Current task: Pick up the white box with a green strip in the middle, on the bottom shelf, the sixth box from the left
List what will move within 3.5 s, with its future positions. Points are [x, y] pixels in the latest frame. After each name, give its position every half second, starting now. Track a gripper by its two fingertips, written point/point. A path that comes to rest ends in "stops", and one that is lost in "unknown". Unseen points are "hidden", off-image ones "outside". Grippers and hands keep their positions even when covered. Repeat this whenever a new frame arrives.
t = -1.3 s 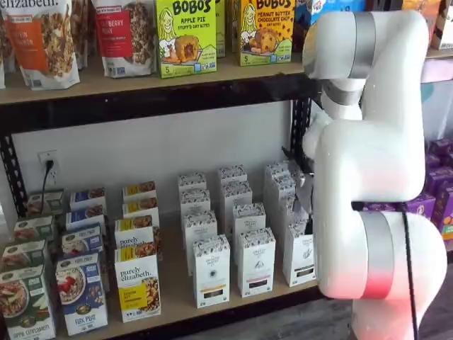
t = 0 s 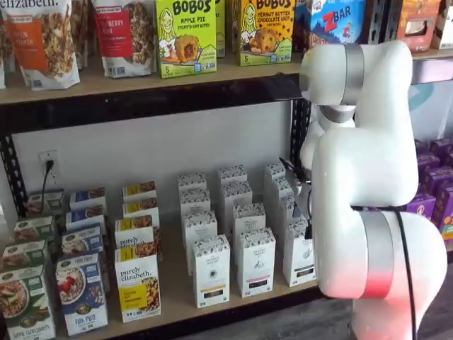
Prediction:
robot gripper: [307, 238]/[325, 230] [307, 244]/[322, 235] [307, 249]/[320, 239] [307, 250]/[319, 239] [307, 251]/[318, 240] [307, 252]/[318, 240] [308, 253]/[318, 241] [308, 247]/[320, 236]

